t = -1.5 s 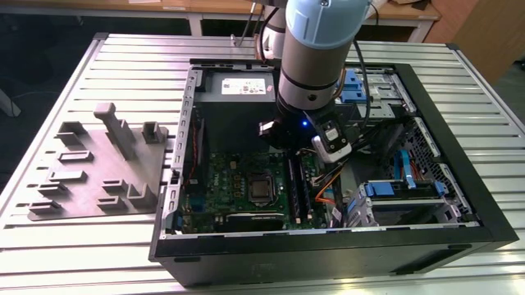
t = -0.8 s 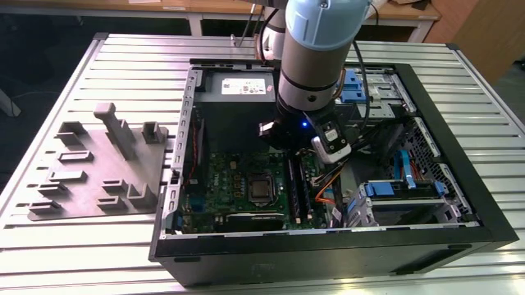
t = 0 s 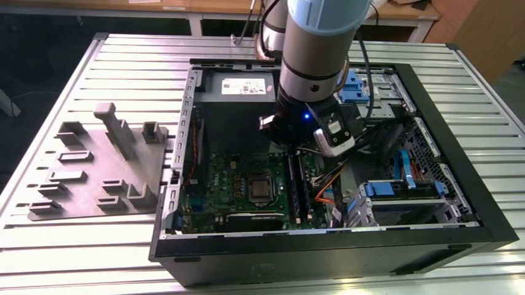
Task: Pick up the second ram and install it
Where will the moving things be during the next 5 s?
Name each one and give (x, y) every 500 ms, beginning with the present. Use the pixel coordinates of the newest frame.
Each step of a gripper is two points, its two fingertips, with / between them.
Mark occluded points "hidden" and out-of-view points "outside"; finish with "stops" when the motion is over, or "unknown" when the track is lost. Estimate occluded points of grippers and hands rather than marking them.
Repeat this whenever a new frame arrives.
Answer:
gripper: (293, 153)/(293, 153) (293, 153)/(293, 153) (293, 157)/(293, 157) (294, 163)/(294, 163) (295, 169)/(295, 169) (296, 174)/(296, 174) (296, 179)/(296, 179) (297, 183)/(297, 183) (298, 188)/(298, 188) (299, 193)/(298, 193) (299, 196)/(299, 196)

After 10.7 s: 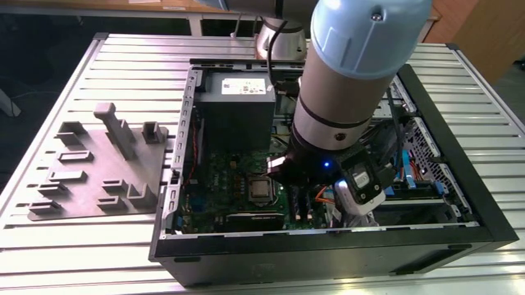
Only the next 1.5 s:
gripper: (303, 195)/(303, 195) (303, 191)/(303, 191) (302, 184)/(302, 184) (303, 181)/(303, 181)

